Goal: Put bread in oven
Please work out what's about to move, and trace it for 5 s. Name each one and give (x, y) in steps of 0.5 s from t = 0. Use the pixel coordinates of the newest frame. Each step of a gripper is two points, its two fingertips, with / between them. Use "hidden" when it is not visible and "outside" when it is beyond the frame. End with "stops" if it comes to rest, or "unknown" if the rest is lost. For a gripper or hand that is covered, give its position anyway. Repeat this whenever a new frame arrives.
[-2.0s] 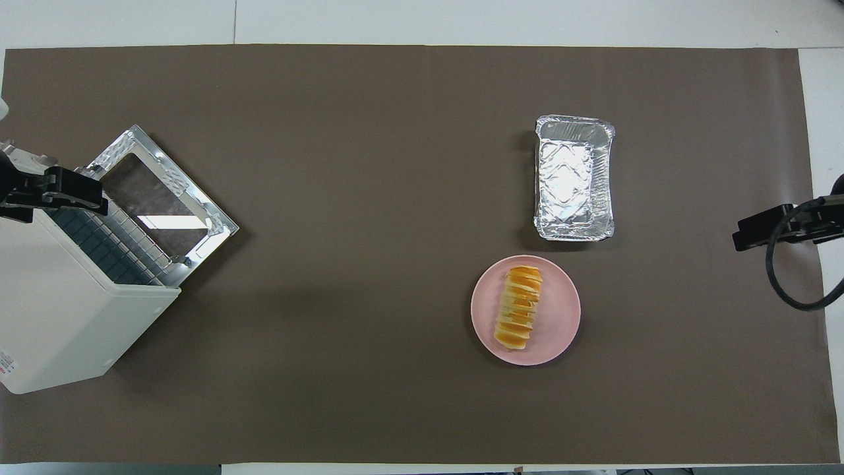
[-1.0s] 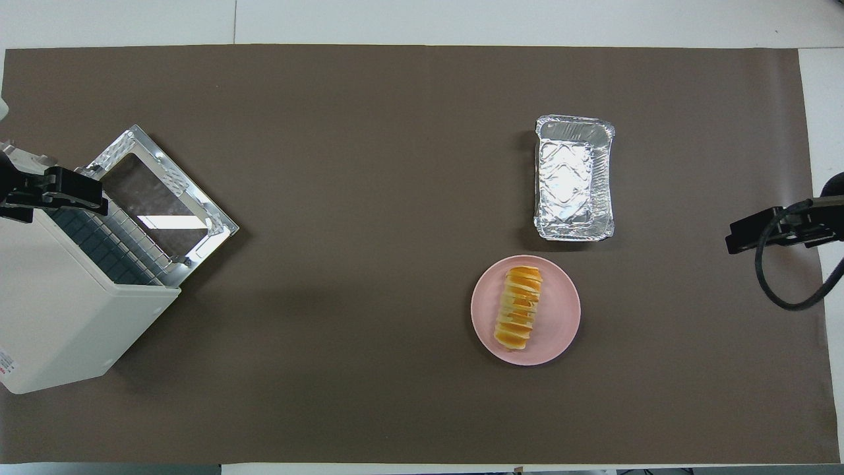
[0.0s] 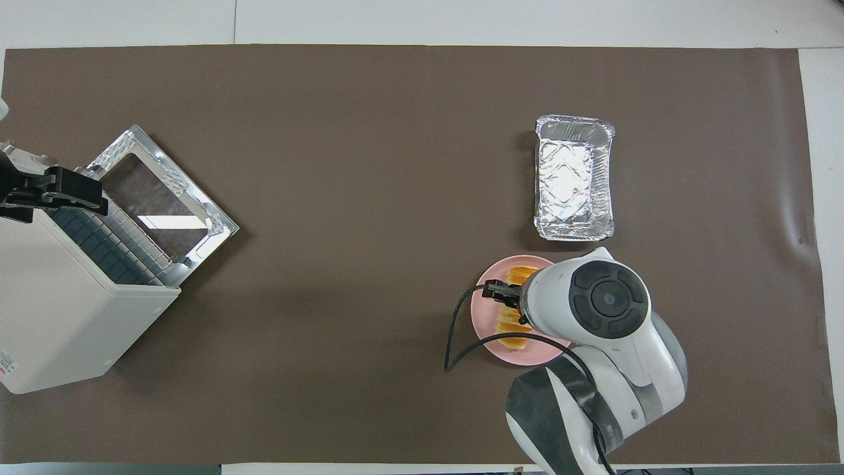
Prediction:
golden ridged bread loaf: (518, 307) (518, 307) (519, 306) (523, 289) (570, 222) (579, 181) (574, 168) (562, 170) stops
robot's right gripper: (551, 309)/(500, 294) (543, 309)/(497, 295) (533, 303)/(504, 294) (522, 289)/(514, 286) (574, 211)/(566, 211) (582, 170)/(574, 169) (573, 158)/(566, 157) (572, 162)/(558, 162) (600, 155)/(553, 154) (629, 157)/(582, 158) (618, 173)/(586, 175)

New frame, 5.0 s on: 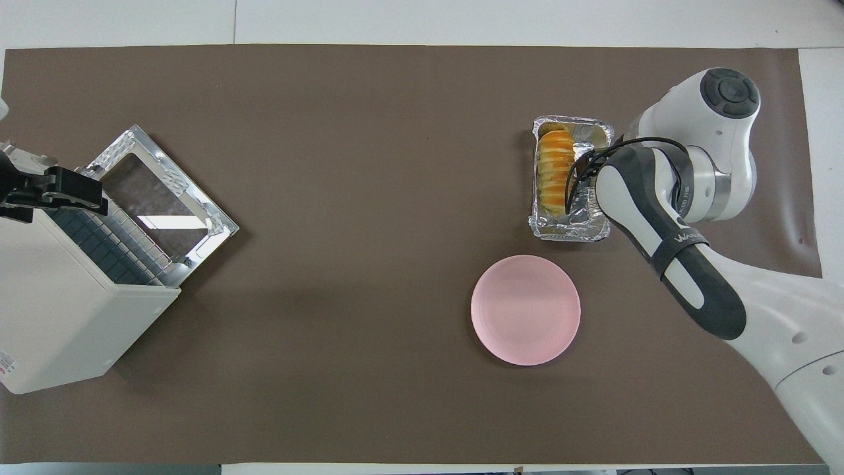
golden ridged bread loaf: (557, 170) (557, 174) (535, 164) (421, 189) (338, 229) (349, 229) (350, 230) (350, 230) (350, 230) (350, 230) hidden
aluminium foil tray: (570, 178) (573, 182) (549, 171) (430, 198) (342, 241) (353, 239) stops
robot's left gripper: (98, 206)/(27, 213) (98, 206)/(27, 213) (98, 206)/(27, 213) (98, 206)/(27, 213) (98, 206)/(27, 213) (99, 206)/(28, 214) (105, 206)/(34, 212) (137, 203)/(67, 205) (219, 198)/(154, 197) (353, 210)/(299, 210) (412, 241)/(364, 239)
robot's right gripper: (616, 173)/(587, 175) (600, 173)/(599, 173) (589, 157)/(588, 157) (444, 192)/(443, 192) (382, 228)/(381, 228) (389, 231)/(388, 231) (392, 230)/(386, 229) (407, 224)/(365, 220) (511, 175)/(459, 165) (628, 172)/(574, 170) (730, 189)/(669, 199)

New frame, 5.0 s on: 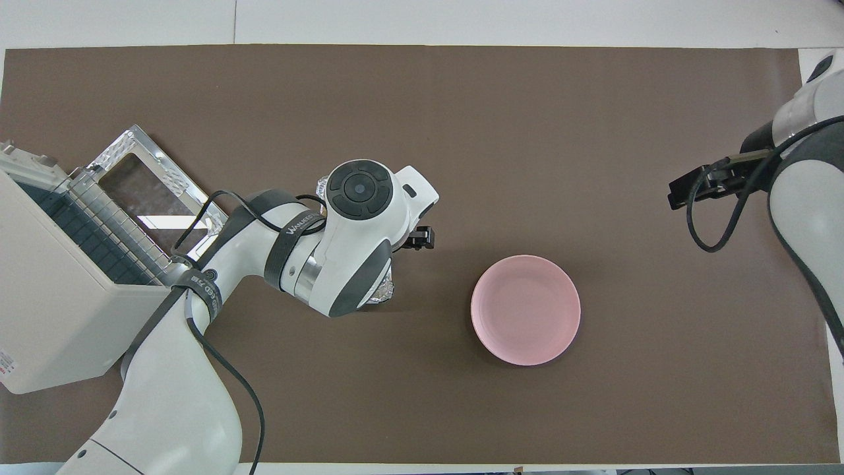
golden ridged bread loaf: hidden hidden hidden (302, 209) (196, 188) (128, 208) (92, 224) (85, 233) stops
aluminium foil tray: (355, 239) (355, 239) (345, 232) (304, 216) (199, 198) (133, 213) (100, 225) (93, 231) stops
robot's left gripper: (413, 241)/(366, 240) (407, 240)/(373, 240) (390, 241)/(389, 241) (344, 197)/(344, 197) (227, 166)/(226, 166) (160, 178)/(159, 178) (124, 194)/(123, 194) (114, 206)/(113, 207) (113, 217)/(113, 217) (124, 202)/(97, 219) (126, 165)/(71, 191)
robot's right gripper: (735, 190)/(674, 201) (788, 206)/(721, 218) (810, 207)/(739, 218) (813, 219)/(743, 231) stops

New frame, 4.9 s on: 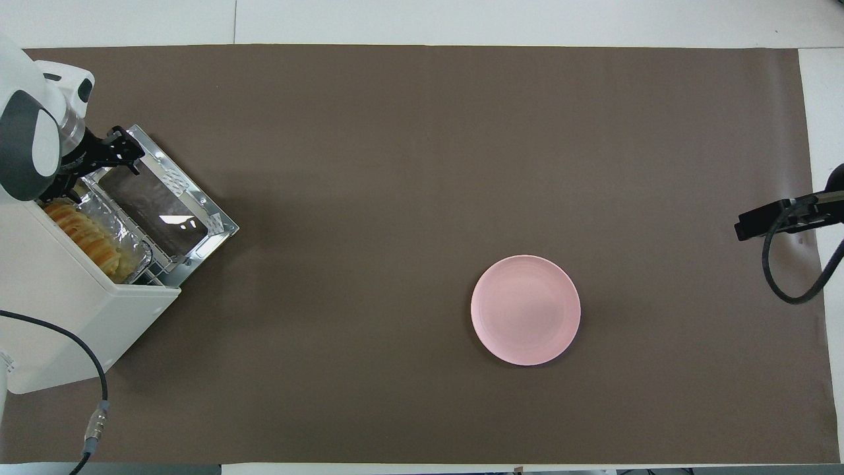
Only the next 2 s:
robot's left gripper: (131, 171)/(77, 198) (94, 181)/(26, 199) (103, 207)/(32, 213) stops

